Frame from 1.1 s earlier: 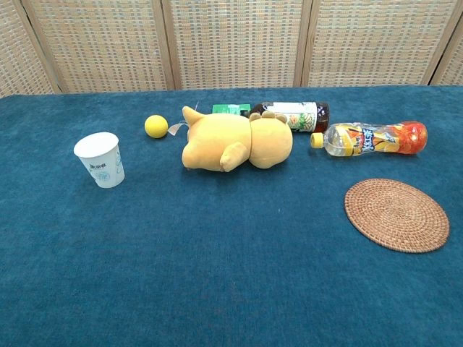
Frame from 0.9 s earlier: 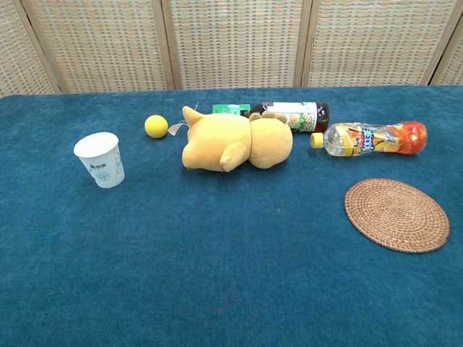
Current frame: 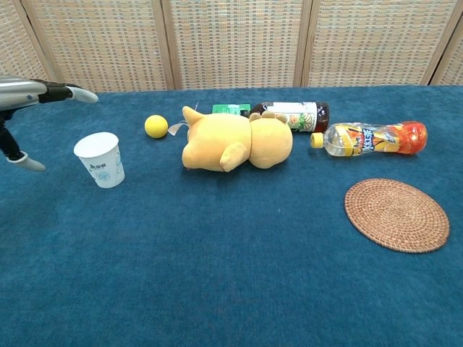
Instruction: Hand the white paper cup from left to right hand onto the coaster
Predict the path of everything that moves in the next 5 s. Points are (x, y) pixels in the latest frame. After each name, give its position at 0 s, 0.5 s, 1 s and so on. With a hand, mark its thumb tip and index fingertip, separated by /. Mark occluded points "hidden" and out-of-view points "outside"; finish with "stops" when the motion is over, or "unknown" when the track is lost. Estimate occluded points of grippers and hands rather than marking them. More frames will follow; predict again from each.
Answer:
white paper cup: (101, 159) (101, 159) (102, 160) (129, 157) (199, 186) (239, 209) (243, 213) stops
left robot hand: (43, 168)/(95, 99) (86, 167)/(130, 108) (96, 169)/(116, 138) (119, 167)/(146, 134) (184, 200)/(222, 167) (220, 226)/(283, 186) (192, 170)/(266, 100) outside outside outside outside
right robot hand: outside outside outside outside outside outside outside outside (409, 210)/(328, 134) (356, 221)/(282, 154) (276, 234)/(217, 184)

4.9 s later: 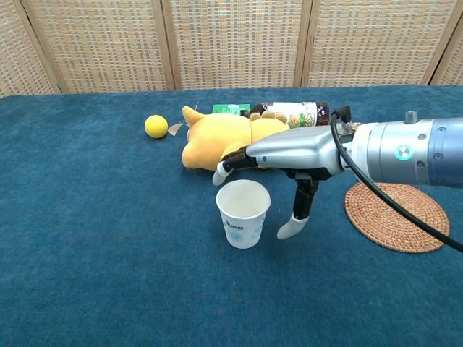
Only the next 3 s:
white paper cup: (243, 213) (247, 212) (342, 171) (413, 194) (411, 195) (407, 191) (408, 191)
right robot hand: (280, 236)/(216, 182) (250, 221)/(228, 196) (341, 174)/(318, 154) (410, 196)/(385, 177) (417, 196)/(380, 165) (431, 189)/(363, 125) outside

